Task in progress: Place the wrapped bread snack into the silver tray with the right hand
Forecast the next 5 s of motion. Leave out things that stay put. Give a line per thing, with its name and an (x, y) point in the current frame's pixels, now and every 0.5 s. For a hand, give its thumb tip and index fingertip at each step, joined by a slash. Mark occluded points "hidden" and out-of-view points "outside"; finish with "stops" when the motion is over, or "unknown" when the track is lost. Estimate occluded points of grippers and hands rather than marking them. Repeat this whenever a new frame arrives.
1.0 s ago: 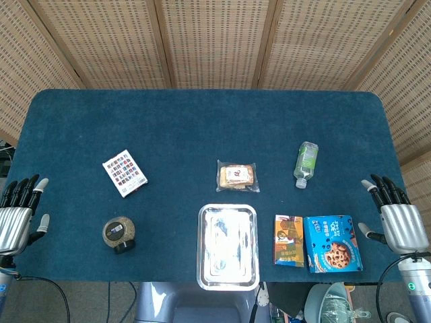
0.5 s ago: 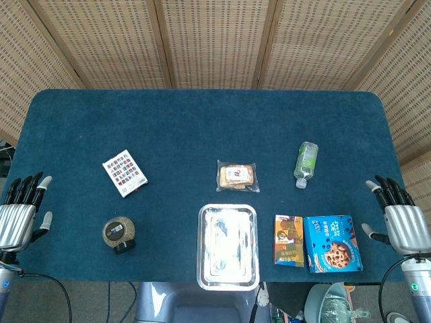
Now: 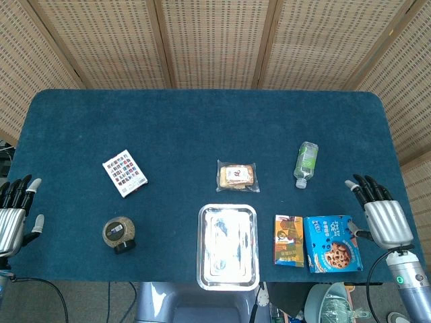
wrapped bread snack: (237, 176) (237, 176) (237, 176) (237, 176) (237, 176) (237, 176) (237, 176) (236, 176) (236, 178) (237, 183) (232, 187)
left robot hand: (40, 216)/(39, 180) (46, 215)/(46, 180) (44, 214)/(44, 179) (44, 213)/(43, 178) (40, 213)/(39, 177) (38, 211)/(36, 176) (34, 210)/(31, 175) (31, 209)/(27, 174) (29, 210)/(24, 176) (29, 210)/(25, 176) (33, 210)/(29, 176)
right robot hand: (349, 223)/(346, 182) (329, 213)/(312, 175) (308, 209)/(287, 174) (288, 206)/(262, 175) (271, 203)/(241, 173) (262, 197)/(235, 171) (254, 198)/(228, 173) (250, 194)/(224, 171) (249, 193)/(225, 172) (249, 193)/(224, 176) (244, 197)/(219, 180)

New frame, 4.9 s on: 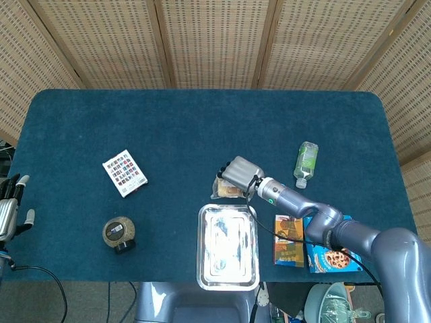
wrapped bread snack: (232, 185) (231, 196) (227, 205) (224, 216) (223, 229) (223, 238) (225, 241) (227, 244) stops
right robot hand: (244, 194)/(219, 178) (243, 206)/(217, 188) (239, 216)/(213, 197) (237, 228)/(211, 207) (236, 241)/(210, 220) (234, 249)/(208, 228) (237, 250)/(209, 227) (242, 250)/(211, 223) (248, 244)/(223, 203) (292, 209)/(276, 165) (350, 193)/(344, 150)

